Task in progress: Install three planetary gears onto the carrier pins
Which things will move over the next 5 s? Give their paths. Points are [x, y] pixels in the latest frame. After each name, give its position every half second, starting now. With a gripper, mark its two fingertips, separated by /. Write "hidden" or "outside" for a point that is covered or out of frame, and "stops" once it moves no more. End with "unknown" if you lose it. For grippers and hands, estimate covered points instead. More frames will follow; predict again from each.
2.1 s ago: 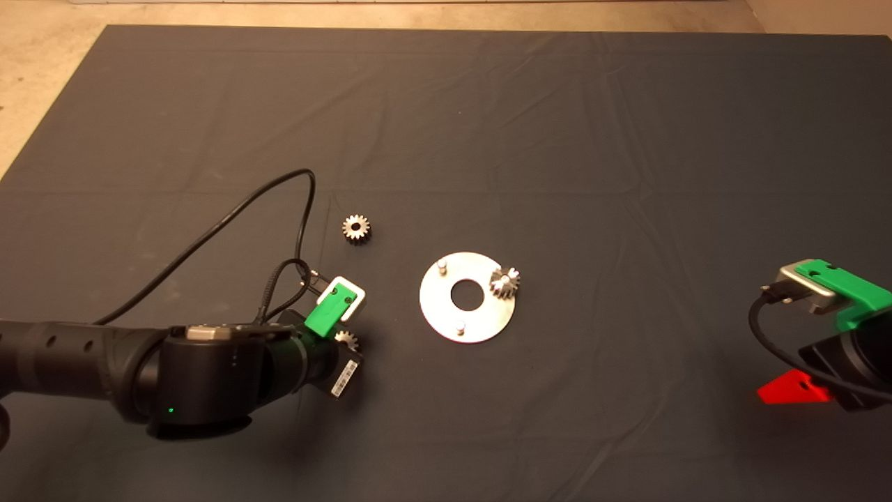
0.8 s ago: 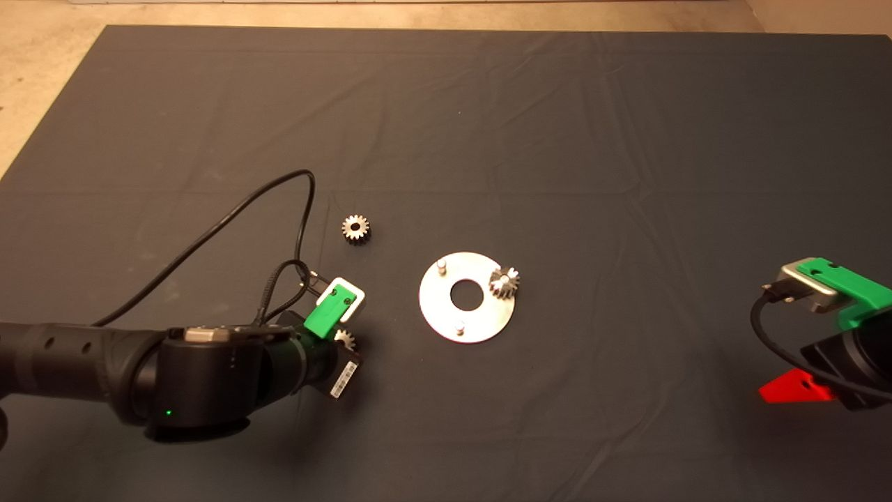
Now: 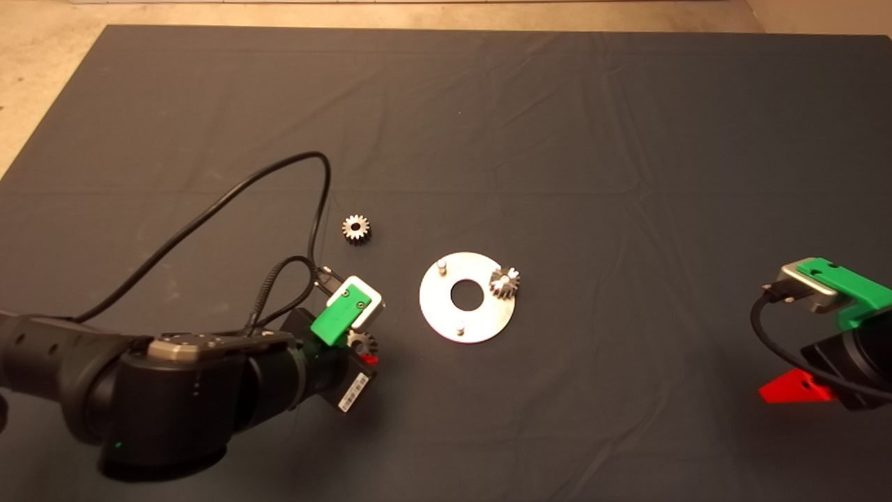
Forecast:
small silver gear: [362, 346] [419, 342] [452, 328] hidden hidden hidden hidden [457, 323] stops
robot's left gripper: [355, 341]/[371, 354] [412, 332]/[427, 347] [447, 321]/[461, 336] [458, 312]/[471, 326] [458, 311]/[472, 326] [454, 314]/[467, 329] [450, 314]/[463, 329] [452, 315]/[464, 330] [454, 321]/[466, 337] stops

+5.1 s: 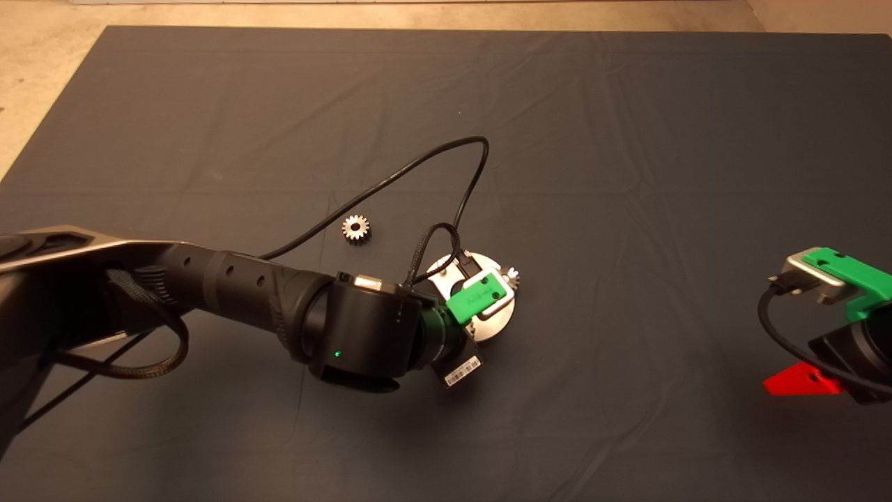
robot's left gripper: [454, 324]/[466, 339] [455, 322]/[466, 338] [455, 318]/[466, 334] [453, 315]/[464, 331] [447, 313]/[457, 328] [447, 312]/[458, 328] [447, 311]/[459, 328] [446, 309]/[461, 331] [444, 308]/[462, 334] [440, 306]/[464, 343] [424, 286]/[451, 325]
robot's right gripper: [775, 387]/[826, 366] [775, 387]/[825, 366] [776, 387]/[825, 365] [776, 388]/[826, 366] [776, 388]/[826, 366] [777, 388]/[826, 366] [777, 388]/[826, 366] [776, 388]/[826, 365] [777, 388]/[826, 365] [777, 387]/[825, 363] [754, 387]/[797, 359]

